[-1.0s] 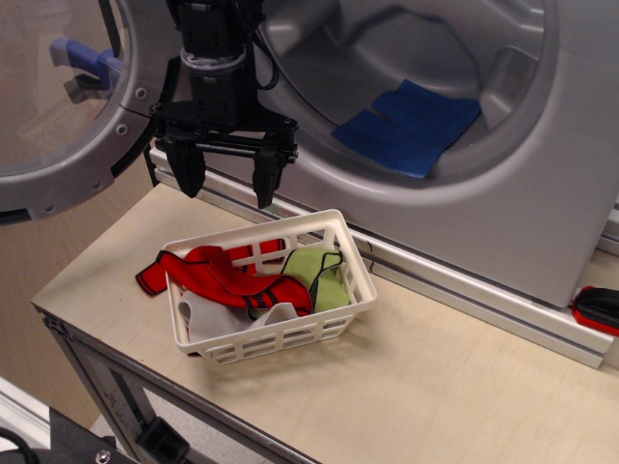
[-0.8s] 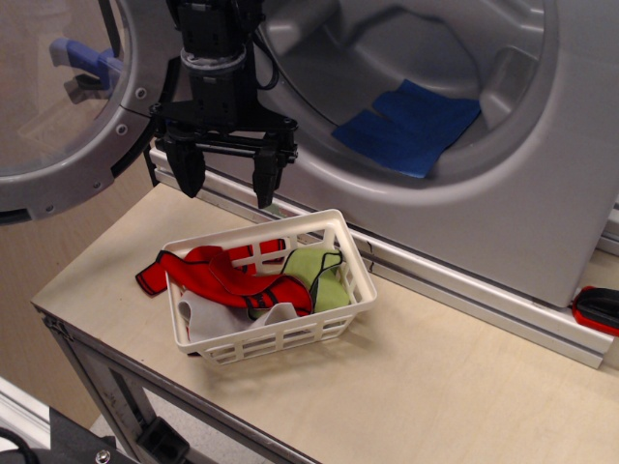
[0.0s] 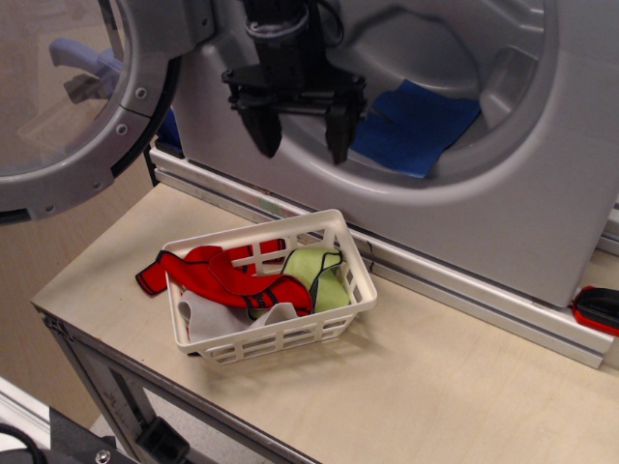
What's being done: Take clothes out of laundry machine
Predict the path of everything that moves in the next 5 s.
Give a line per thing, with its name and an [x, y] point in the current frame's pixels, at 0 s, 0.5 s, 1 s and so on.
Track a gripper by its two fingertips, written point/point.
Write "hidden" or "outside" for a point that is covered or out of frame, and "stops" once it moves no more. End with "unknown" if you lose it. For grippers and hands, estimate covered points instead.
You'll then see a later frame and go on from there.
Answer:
blue cloth: [408, 128] [408, 128] [408, 128] [408, 125] [410, 109] [395, 132] [323, 208] [260, 250] [254, 274] [254, 270] [254, 266]
black robot gripper: [270, 157]/[339, 162] [296, 135]/[364, 138] [325, 128]/[393, 131] [345, 142]/[406, 149] [360, 130]/[414, 135] [350, 146]/[370, 152] [275, 212]/[288, 216] [209, 246]/[224, 251] [207, 270]/[233, 276] [234, 225]/[284, 237] [260, 180]/[335, 198]

